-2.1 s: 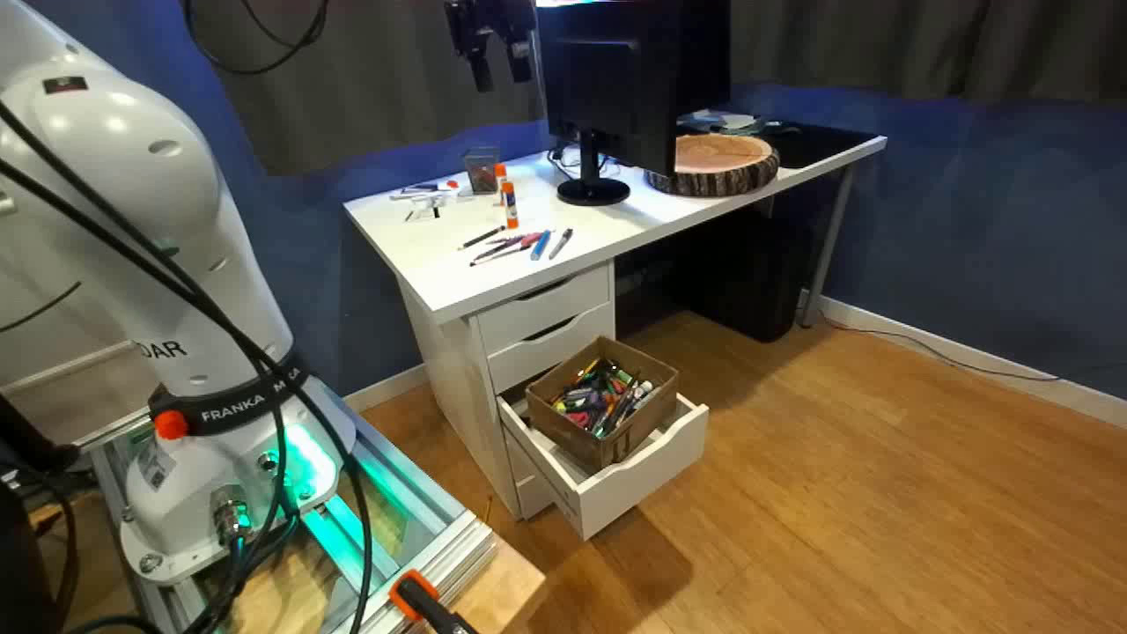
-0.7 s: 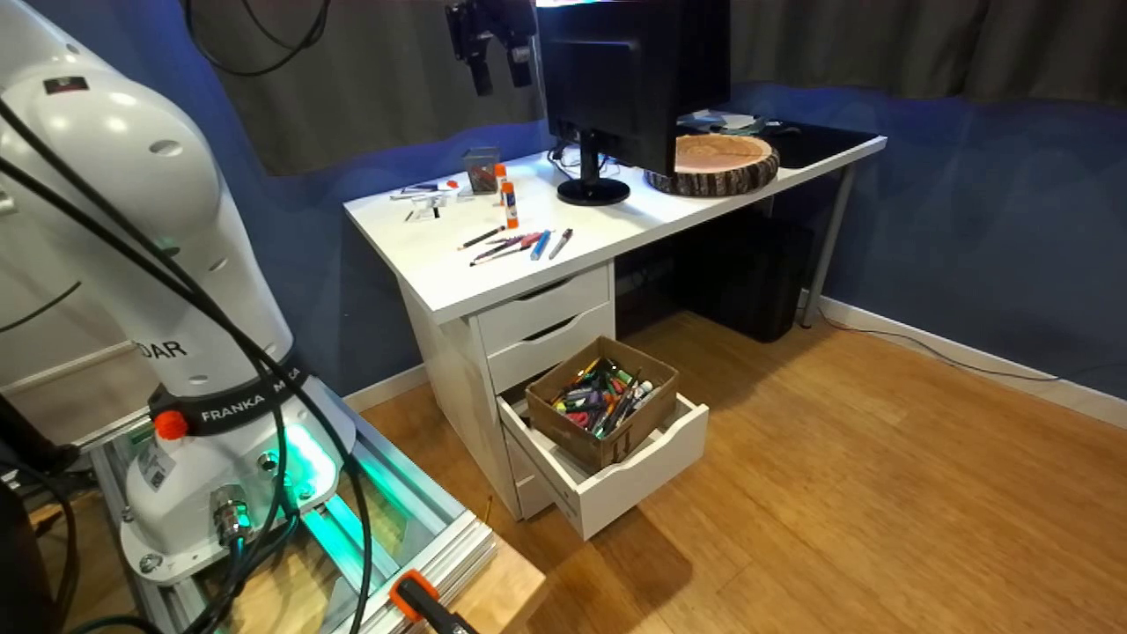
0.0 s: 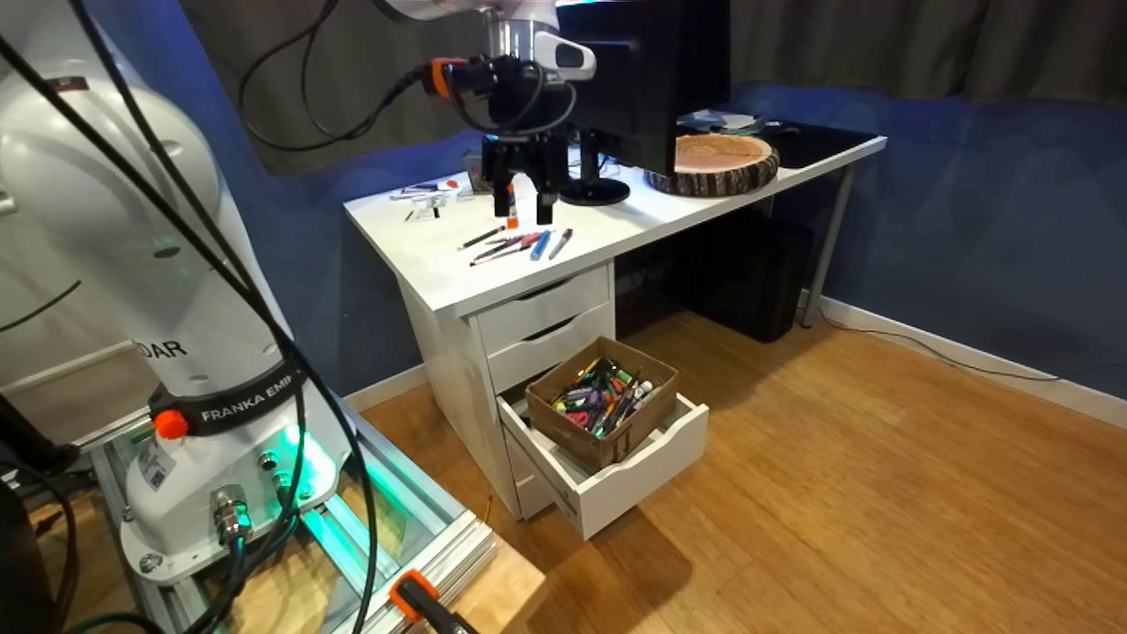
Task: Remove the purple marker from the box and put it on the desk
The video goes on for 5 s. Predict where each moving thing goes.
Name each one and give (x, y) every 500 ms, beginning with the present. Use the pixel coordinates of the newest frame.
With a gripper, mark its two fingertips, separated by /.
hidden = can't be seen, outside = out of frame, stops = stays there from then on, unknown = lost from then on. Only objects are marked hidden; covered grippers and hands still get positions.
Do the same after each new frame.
gripper: (546, 222)/(507, 216) (566, 296)/(527, 283) (584, 333)/(544, 319) (586, 335)/(546, 320) (583, 359)/(544, 344) (585, 386)/(547, 370) (586, 385)/(548, 370) (595, 390)/(557, 375) (604, 392)/(568, 378) (596, 396)/(579, 390) (600, 399)/(580, 393)

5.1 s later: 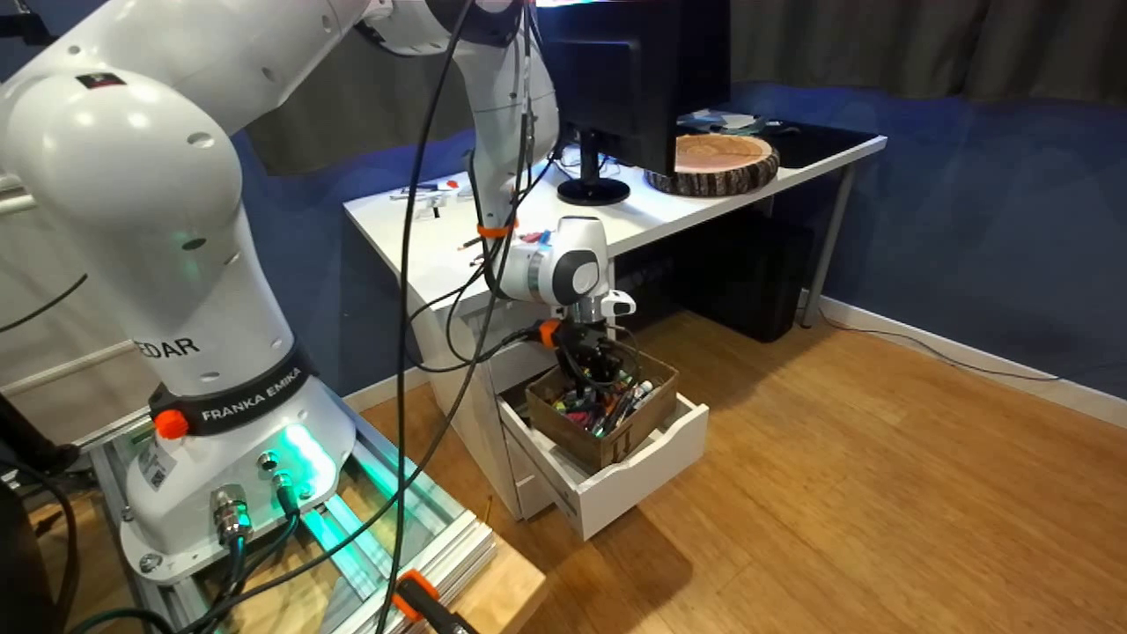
purple marker: (593, 402) (594, 400) (595, 398) (593, 376) (588, 343) (566, 320) (543, 296) (522, 272) (509, 249) (497, 229) (497, 254)
gripper: (600, 400)/(581, 395) (600, 401)/(590, 398) (601, 392)/(593, 389) (600, 356)/(592, 354) (595, 319)/(587, 317) (574, 284)/(566, 283) (531, 247)/(522, 246) (532, 250)/(523, 249) (544, 216)/(535, 216) (512, 202)/(503, 201) (515, 233)/(508, 231)

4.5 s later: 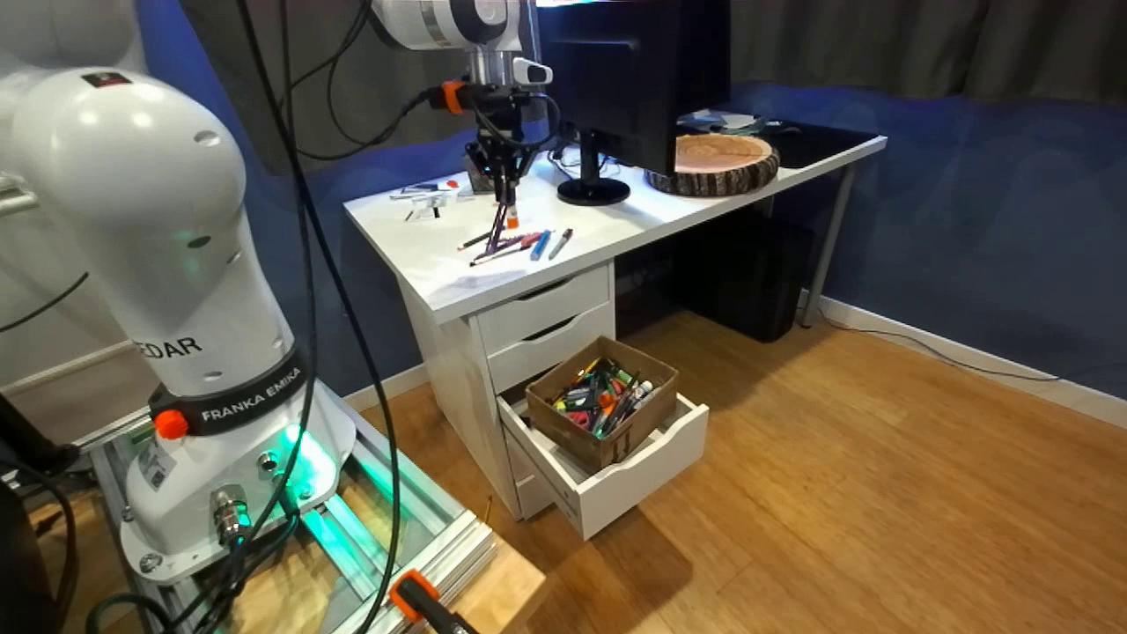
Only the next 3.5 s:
purple marker: (497, 227) (497, 252) (492, 263) (490, 266) (495, 268) stops
gripper: (513, 201)/(504, 200) (514, 231)/(507, 229) (520, 248)/(515, 246) (513, 253)/(510, 251) (521, 254)/(514, 247) (532, 226)/(513, 213) (544, 191)/(512, 187) (535, 174)/(494, 173)

